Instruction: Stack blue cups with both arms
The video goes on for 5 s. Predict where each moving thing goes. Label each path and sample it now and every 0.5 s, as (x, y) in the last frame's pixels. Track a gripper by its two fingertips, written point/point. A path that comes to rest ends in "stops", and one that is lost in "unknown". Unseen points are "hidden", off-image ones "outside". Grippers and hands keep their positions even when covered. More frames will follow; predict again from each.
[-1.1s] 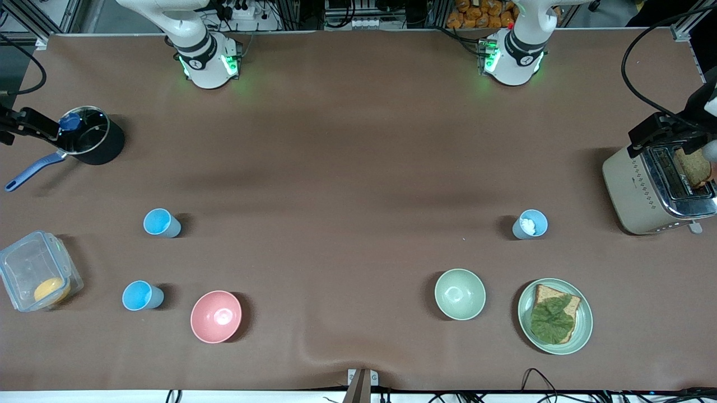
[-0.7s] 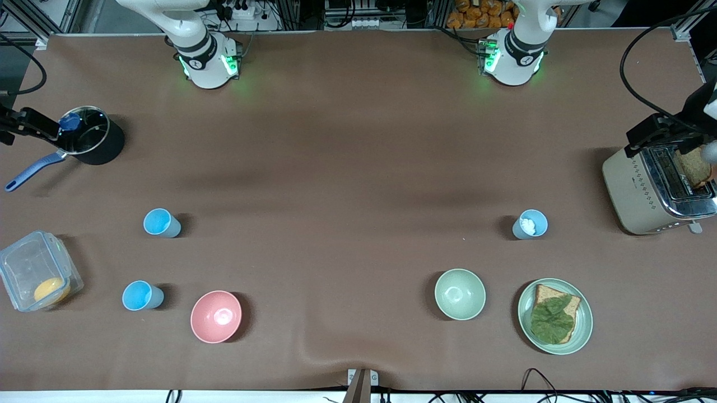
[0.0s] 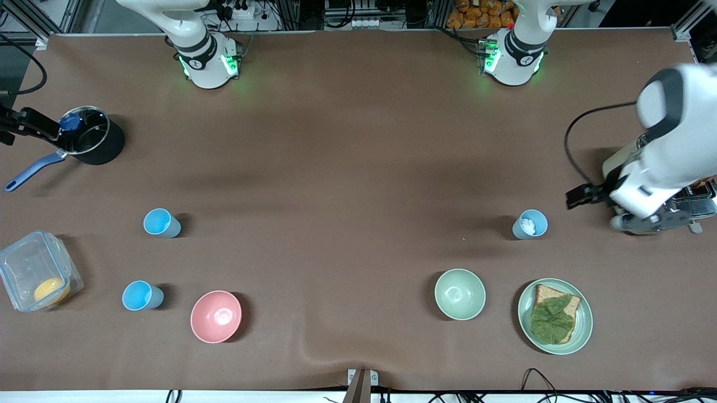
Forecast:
blue cup with white contents: (530, 225) (530, 225) (530, 225) (518, 224) (468, 217) (419, 205) (397, 203) (374, 201) (366, 200) stops
empty blue cup: (161, 223) (161, 223) (161, 223) (161, 223) (161, 223) (161, 223) (162, 223) (162, 223) (165, 221) (166, 218) (221, 206)
robot's left gripper: (570, 207)/(607, 204) (539, 216)/(570, 214) (539, 224)/(559, 222) (541, 226)/(542, 226) (478, 214)/(479, 214) (428, 201)/(429, 201) (395, 194)/(396, 193) (380, 195)/(380, 194) (372, 201)/(382, 195) (371, 209)/(397, 195) (410, 216)/(439, 198)
robot's right gripper: (15, 141)/(62, 144) (16, 145)/(63, 147) (30, 163)/(65, 168) (37, 175)/(63, 177) (71, 200)/(99, 197) (126, 219)/(154, 215) (130, 223)/(158, 219) (136, 228)/(164, 223) (149, 224)/(160, 221) (155, 221)/(156, 220) (203, 209)/(204, 208)

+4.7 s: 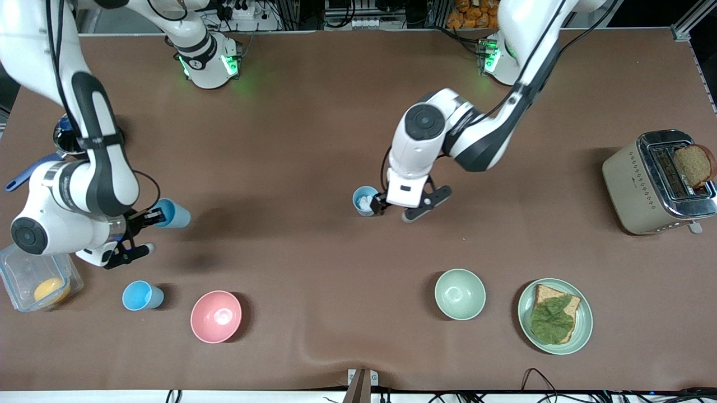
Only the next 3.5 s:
empty blue cup: (171, 214) (252, 201) (317, 192) (353, 189) (364, 189) (366, 194) stops
robot's left gripper: (381, 211)/(407, 195) (450, 220)/(483, 204) (538, 199)/(582, 191) (601, 181)/(648, 173) (618, 166)/(665, 160) (626, 146)/(674, 139) (623, 144)/(670, 137) (614, 139)/(661, 133)
robot's right gripper: (161, 218)/(162, 218) (241, 202)/(242, 202) (309, 191)/(310, 191) (346, 186)/(347, 186) (352, 186)/(353, 187) (343, 187)/(361, 190) (260, 198)/(294, 199) (128, 191)/(165, 183)

